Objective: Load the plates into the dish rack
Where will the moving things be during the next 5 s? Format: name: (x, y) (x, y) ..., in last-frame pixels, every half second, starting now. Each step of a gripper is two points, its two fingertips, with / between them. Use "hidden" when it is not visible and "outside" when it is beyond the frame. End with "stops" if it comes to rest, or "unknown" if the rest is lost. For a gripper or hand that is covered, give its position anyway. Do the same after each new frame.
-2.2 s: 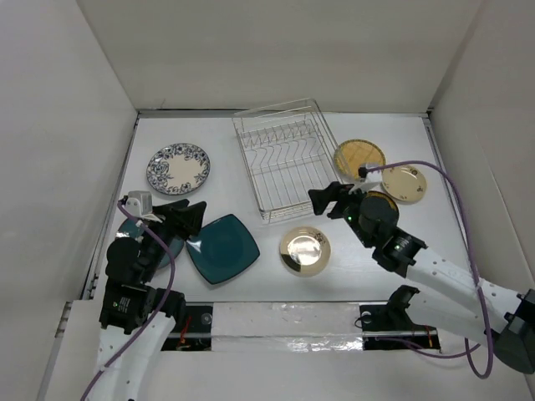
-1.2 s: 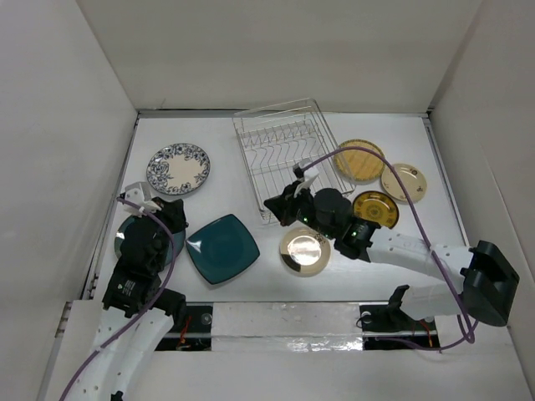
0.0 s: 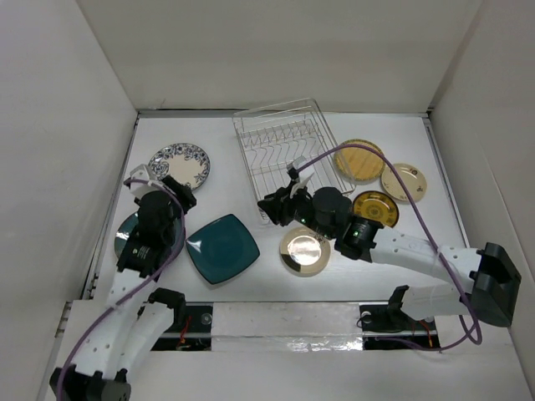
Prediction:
blue floral plate: (178, 169) (178, 169) (177, 169) (176, 170) (176, 170) (176, 170) (179, 168) (181, 163) (178, 143) (192, 147) (208, 159)
robot's left gripper: (171, 196)/(187, 187) (147, 182)/(158, 170) (149, 180)/(157, 169) (147, 176)/(155, 167) (134, 181)/(144, 170) (146, 181)/(154, 172) (152, 176)/(154, 174) (151, 166)/(152, 164) (146, 151)/(147, 149) (160, 156)/(161, 154) (173, 161)/(174, 160)
robot's right gripper: (258, 201)/(264, 197) (263, 206)/(271, 199) (262, 207)/(270, 201) (260, 210)/(268, 204) (259, 210)/(267, 204) (259, 210)/(267, 204) (259, 209)/(268, 204) (258, 202)/(268, 195) (239, 166)/(259, 157) (225, 137)/(244, 134) (225, 151)/(235, 149)

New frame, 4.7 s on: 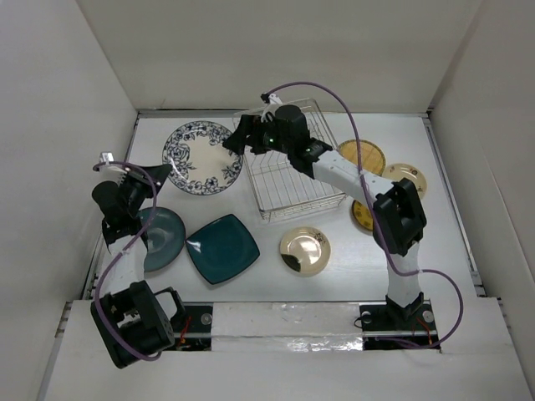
blue floral plate: (202, 158) (214, 159) (247, 146) (314, 96) (329, 106) (319, 119) (316, 123) stops
robot's left gripper: (167, 164)/(168, 162) (173, 163)/(174, 162) (191, 164)/(206, 162) (213, 182)/(233, 188) (207, 186)/(229, 191) (205, 185)/(228, 190) (204, 185)/(225, 188) (208, 185)/(211, 185) stops
robot's right gripper: (223, 144)/(242, 142) (232, 153)/(232, 153) (268, 138)/(268, 138) (339, 87)/(341, 88) (347, 100)/(348, 100) (334, 111)/(336, 110) (316, 117)/(334, 114) (287, 166)/(287, 166) (252, 247)/(265, 244) (248, 245)/(261, 245) (244, 250)/(245, 250)

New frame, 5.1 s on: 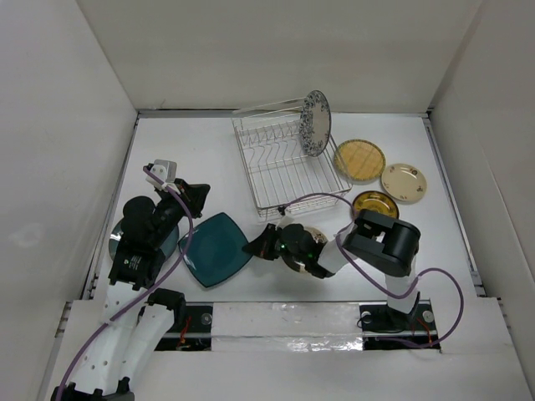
square teal plate: (216, 250) (244, 233) (284, 137) (313, 99) (309, 112) (305, 122) (303, 127) (308, 126) stops
cream plate with dark patch: (305, 251) (305, 251) (305, 251) (305, 251) (305, 251) (305, 251) (305, 251) (305, 251) (305, 251) (295, 224) (284, 165)
robot's right gripper: (244, 248)/(244, 248) (263, 247)/(263, 247) (308, 150)/(308, 150) (332, 99)/(332, 99) (329, 107)/(329, 107) (315, 123)/(315, 123) (309, 127)/(327, 125) (343, 168)/(343, 168) (321, 246)/(333, 250) (317, 255)/(317, 255) (311, 157)/(311, 157)

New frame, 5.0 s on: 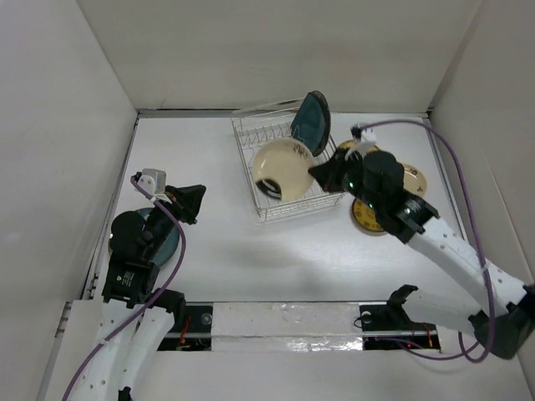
cream plate with dark patch: (283, 170) (295, 104) hidden hidden (294, 136) stops
cream plate with small motifs: (404, 182) (404, 182) (404, 182) (404, 182) (404, 182) (404, 182) (404, 182) (403, 179) (386, 124) (376, 90) hidden
robot's right gripper: (311, 168)/(311, 168) (318, 101)/(318, 101) (320, 110)/(320, 110) (309, 129)/(309, 129) (301, 134)/(316, 133) (412, 187)/(417, 194) (414, 198)/(417, 212) (411, 195)/(411, 195) (425, 160)/(425, 160) (339, 92)/(339, 92) (307, 115)/(307, 115)

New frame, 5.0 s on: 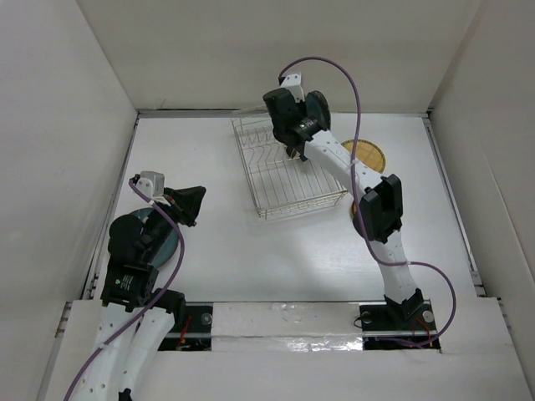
tan woven-pattern plate: (359, 160) (359, 160) (359, 160) (359, 160) (359, 160) (361, 158) (388, 140) (307, 79) hidden hidden (280, 134)
robot's right gripper: (307, 115)/(307, 115) (305, 126)/(305, 126) (291, 137)/(302, 135) (369, 128)/(369, 128) (386, 166)/(395, 177) (373, 166)/(376, 171) (401, 151)/(401, 151) (330, 84)/(330, 84) (292, 111)/(292, 111) (290, 121)/(290, 121) (279, 132)/(293, 129)

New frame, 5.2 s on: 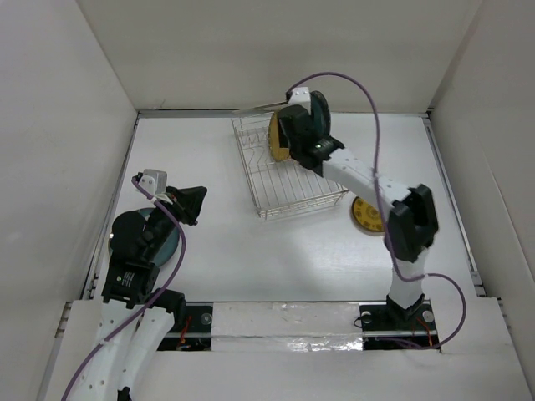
yellow plate with brown rim: (375, 211) (375, 211) (371, 208) (365, 204) (377, 186) (391, 164) (320, 101) hidden hidden (270, 140) (270, 140)
robot's left gripper: (203, 186)/(206, 187) (202, 187)/(205, 187) (202, 187)/(204, 188) (202, 187)/(205, 188) (202, 188)/(205, 188) (203, 187)/(206, 188) (203, 187)/(206, 188) (204, 187)/(207, 187) (204, 186)/(207, 187) (193, 182)/(204, 181) (173, 174)/(176, 172)
robot's right gripper: (289, 131)/(304, 130) (395, 200)/(404, 210) (396, 221)/(400, 228) (391, 210)/(397, 217) (381, 210)/(385, 214) (410, 177)/(410, 177) (303, 98)/(303, 98) (290, 115)/(290, 115) (280, 130)/(280, 130) (269, 151)/(287, 143) (241, 170)/(241, 170)

